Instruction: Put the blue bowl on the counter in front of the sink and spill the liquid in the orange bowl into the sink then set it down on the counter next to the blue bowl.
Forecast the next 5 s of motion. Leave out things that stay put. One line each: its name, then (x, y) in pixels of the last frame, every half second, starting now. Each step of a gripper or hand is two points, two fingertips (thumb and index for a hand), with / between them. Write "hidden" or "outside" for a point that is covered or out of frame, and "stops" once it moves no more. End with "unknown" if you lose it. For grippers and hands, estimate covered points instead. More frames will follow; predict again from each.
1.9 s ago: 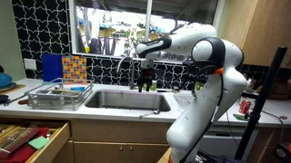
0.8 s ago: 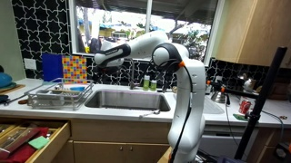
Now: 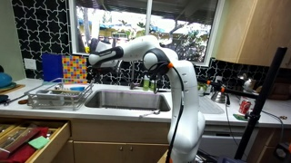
blue bowl: (77, 90) (77, 90) (77, 90) (77, 90) (77, 90) (78, 90) (80, 88) (76, 86) (70, 81) (73, 78) (84, 79)
gripper: (97, 79)/(89, 83) (91, 81)/(84, 84) (84, 82)/(77, 85) (81, 84)/(74, 87) (80, 88)/(74, 90) (77, 89)/(76, 90) (76, 87)/(76, 87) (72, 85)/(72, 85) (65, 78)/(65, 79) (66, 76)/(66, 76) (75, 76)/(75, 77)

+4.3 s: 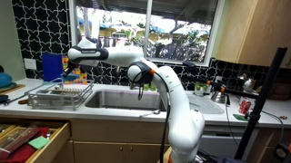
blue bowl: (70, 77) (80, 79) (91, 81) (101, 82) (104, 82) (101, 91) (105, 100) (107, 107) (107, 109) stops
small orange bowl: hidden hidden hidden hidden hidden (102, 90) (105, 100) (108, 106) (108, 108) stops
gripper: (65, 76)/(64, 76) (71, 76)/(71, 76) (84, 80)/(84, 80) (98, 82)/(97, 82) (100, 82)/(100, 82) (96, 93)/(96, 93) (101, 102)/(101, 103) (103, 108)/(103, 108) (103, 108)/(101, 111) (106, 102)/(100, 108) (108, 102)/(102, 108)

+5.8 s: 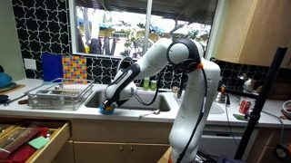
small orange bowl: (108, 108) (110, 107) (109, 107) (109, 103) (111, 100) (113, 97) (120, 89) (122, 86) (121, 85) (120, 81) (119, 75)
human hand: outside outside outside outside outside outside (279, 88)/(273, 93) (272, 92)/(267, 97) (272, 93)/(267, 99) (272, 94)/(267, 100) (274, 95)/(267, 101)
gripper: (108, 106)/(104, 109) (106, 107)/(106, 108) (105, 107)/(105, 107) (105, 103)/(104, 103) (109, 99)/(108, 99) (110, 96)/(110, 96) (117, 87)/(117, 87) (121, 83)/(121, 83) (120, 82)/(120, 82) (120, 77)/(120, 77) (121, 71)/(121, 71)

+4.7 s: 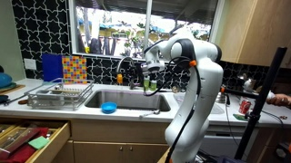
small orange bowl: (120, 79) (119, 73) (117, 71) (116, 73) (115, 81) (120, 90) (127, 99) (133, 107) (134, 108) (134, 106) (133, 105)
human hand: (273, 94)/(267, 101) (275, 95)/(268, 101) (277, 95)/(269, 102) (281, 91)/(275, 97) outside outside outside outside outside outside outside
gripper: (121, 75)/(121, 74) (121, 69)/(121, 69) (119, 68)/(119, 68) (118, 70)/(118, 70) (115, 77)/(115, 77) (118, 85)/(118, 85) (124, 97)/(124, 97) (130, 105)/(130, 105) (130, 105)/(130, 105) (132, 103)/(132, 102) (131, 102)/(131, 102)

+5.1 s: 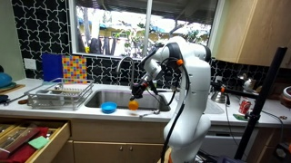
small orange bowl: (133, 105) (134, 104) (133, 104) (131, 103) (129, 100) (127, 98) (126, 97) (126, 96) (126, 94) (127, 94) (127, 96)
gripper: (131, 101)/(131, 101) (133, 99)/(133, 99) (131, 101)/(131, 101) (130, 100)/(130, 100) (129, 97)/(128, 97) (126, 95)/(126, 95) (125, 94)/(125, 94) (125, 93)/(125, 93) (124, 91)/(124, 90) (126, 91)/(126, 91) (127, 93)/(127, 92)

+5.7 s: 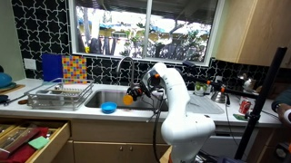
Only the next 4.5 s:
small orange bowl: (128, 100) (128, 103) (129, 105) (129, 106) stops
gripper: (126, 97)/(126, 97) (126, 100)/(126, 100) (126, 103)/(126, 103) (127, 105)/(126, 104) (128, 106)/(126, 104) (128, 107)/(125, 105) (127, 108)/(124, 105) (128, 107)/(123, 104) (128, 107)/(122, 102) (129, 107)/(121, 102)

